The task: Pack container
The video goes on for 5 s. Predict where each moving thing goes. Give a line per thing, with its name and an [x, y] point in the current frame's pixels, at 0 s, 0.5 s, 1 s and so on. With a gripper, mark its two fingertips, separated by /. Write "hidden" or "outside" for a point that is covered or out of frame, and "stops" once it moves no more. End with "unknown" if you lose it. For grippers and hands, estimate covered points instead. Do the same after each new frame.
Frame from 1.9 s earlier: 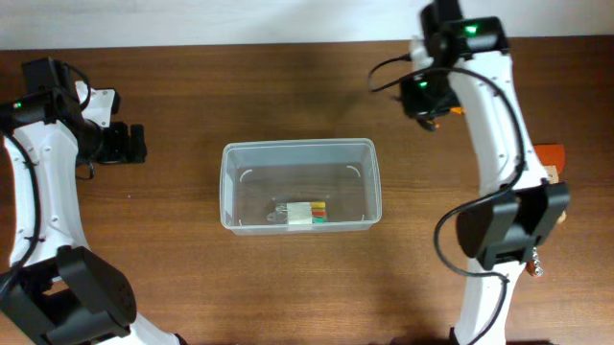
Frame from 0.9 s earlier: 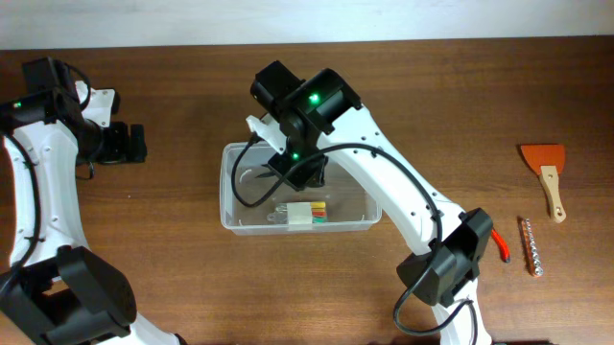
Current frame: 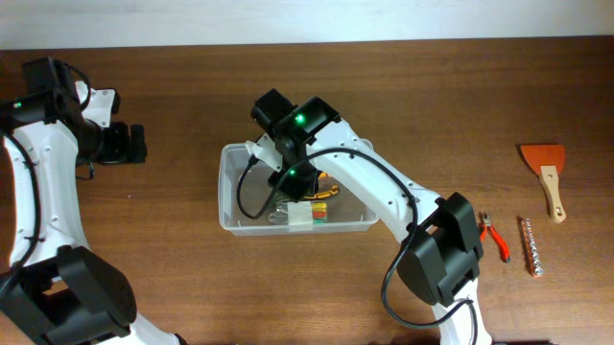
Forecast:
robot's right gripper: [288, 198]/[294, 190] [323, 159]/[361, 126] [463, 120]/[522, 114] [540, 130]/[593, 130] [543, 158]/[590, 159] [536, 179]/[580, 179] [537, 189]/[580, 191] [527, 193]/[569, 195] [531, 190]/[566, 191] [540, 192]/[556, 193] [543, 194]/[551, 194]

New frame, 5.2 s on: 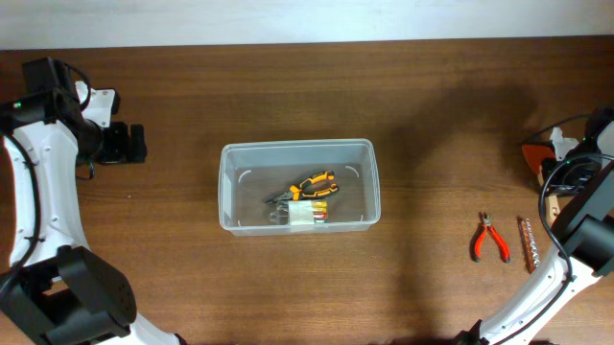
orange scraper with wooden handle: [547, 178] [521, 142] [444, 87] [331, 118] [281, 158] [277, 171] [275, 185] [276, 188] stops
robot's right gripper: [543, 194]/[551, 194] [523, 152]/[531, 151] [448, 99]/[454, 96] [338, 136]/[342, 130] [303, 161]/[305, 153] [291, 172]/[292, 166] [286, 188]/[287, 182] [284, 196]/[286, 181] [293, 203]/[302, 165] [392, 116]/[440, 80] [455, 171]/[512, 176]

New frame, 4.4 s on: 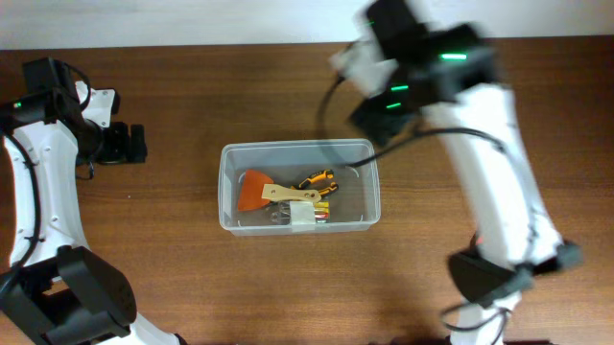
robot's right gripper: [361, 133]/[396, 90] [454, 149]/[512, 147] [453, 191]/[497, 212] [451, 223]/[492, 248] [446, 228]/[488, 246] [439, 225]/[482, 239] [464, 228]/[504, 249] [455, 228]/[497, 246] [442, 231]/[484, 246] stops

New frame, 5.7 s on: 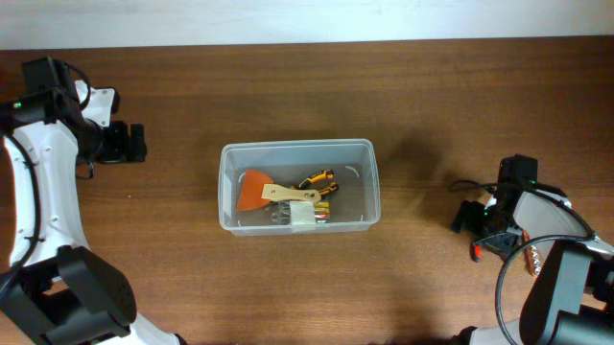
small red-handled cutters: [490, 239] [489, 239] [487, 239] [505, 204] [431, 159] [399, 161] stops
robot's right gripper: [456, 231]/[489, 249] [466, 236]/[479, 243] [472, 241]/[474, 242] [487, 211]/[490, 212] [415, 139]/[421, 138] [365, 144]/[380, 138] [415, 142]/[459, 126] [415, 145]/[443, 112] [414, 179]/[427, 143] [408, 185]/[420, 150] [406, 188]/[418, 153]

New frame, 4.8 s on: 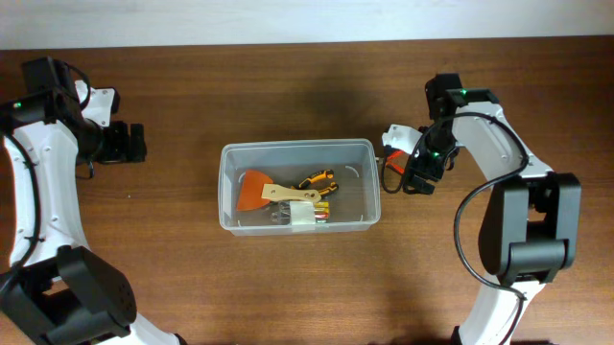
robot's right gripper: [407, 191]/[418, 157] [405, 190]/[416, 156] [404, 195]/[414, 161] [401, 190]/[414, 156] [397, 181]/[416, 150] [402, 159]/[435, 138] [412, 151]/[450, 145] [403, 145]/[442, 152] [397, 139]/[429, 163] [394, 138]/[423, 165] [395, 140]/[422, 171]

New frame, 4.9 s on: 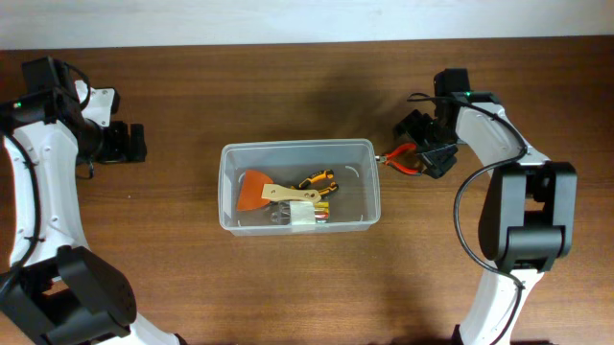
small red-handled cutters: [399, 159] [399, 159] [399, 159] [399, 159] [399, 159] [399, 159] [399, 159] [404, 159] [406, 159] [411, 159] [414, 157]
robot's right gripper: [396, 139]/[423, 170] [393, 137]/[420, 168] [402, 141]/[426, 175] [386, 134]/[401, 171] [386, 141]/[397, 178] [389, 143]/[400, 178] [389, 146]/[399, 177] [402, 152]/[408, 173] [403, 154]/[409, 170] [404, 154]/[408, 166] [405, 147]/[410, 157]

